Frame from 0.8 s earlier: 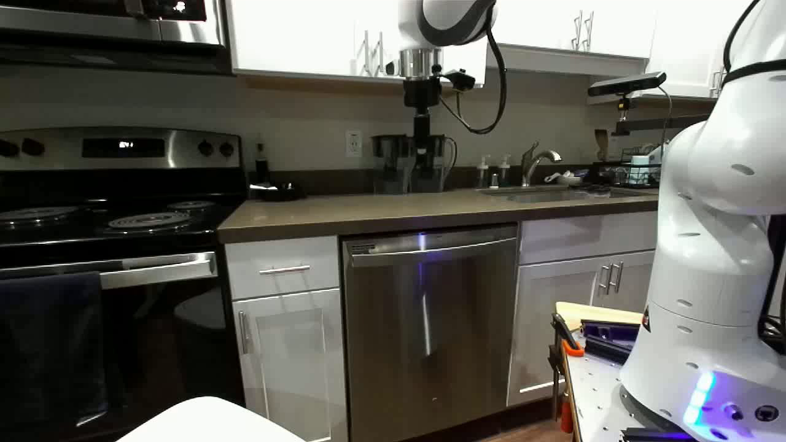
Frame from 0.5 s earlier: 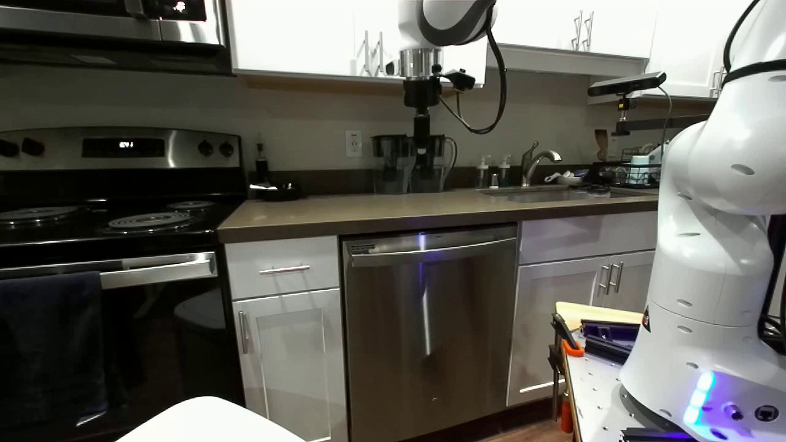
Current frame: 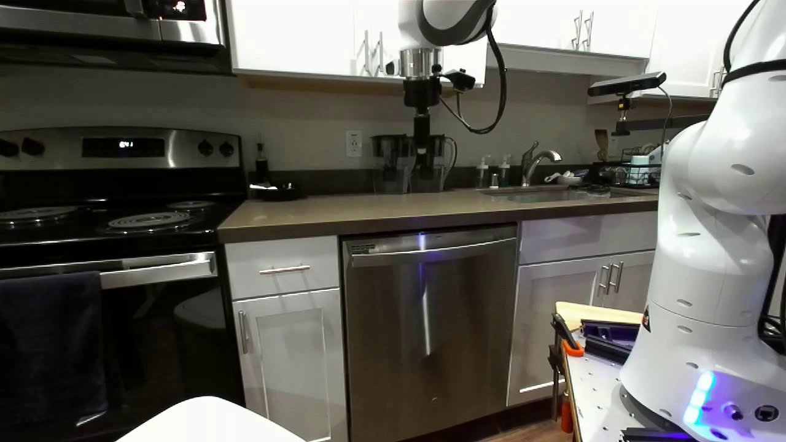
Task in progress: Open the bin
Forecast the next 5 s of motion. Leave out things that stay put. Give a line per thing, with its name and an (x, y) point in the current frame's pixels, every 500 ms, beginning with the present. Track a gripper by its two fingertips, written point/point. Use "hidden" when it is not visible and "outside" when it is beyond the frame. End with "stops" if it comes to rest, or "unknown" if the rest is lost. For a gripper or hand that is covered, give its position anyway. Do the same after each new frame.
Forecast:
gripper: (423, 153)/(422, 165) (399, 168)/(396, 180) (333, 216)/(324, 225) (273, 262)/(257, 273) (254, 291)/(235, 303) (254, 290)/(235, 303) (253, 326)/(227, 342) (247, 394)/(201, 424) (256, 428)/outside outside outside

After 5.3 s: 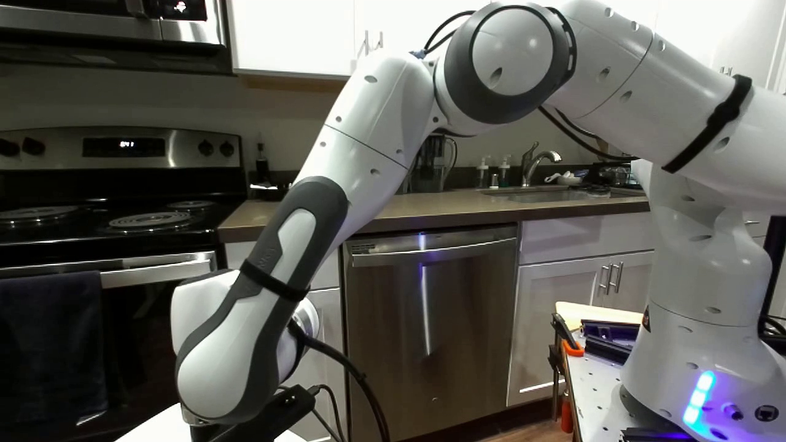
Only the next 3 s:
white plastic bin lid: (209, 427) (207, 427) (181, 422) (113, 387) stops
gripper: outside outside outside outside outside (267, 439)/outside (294, 415)/outside

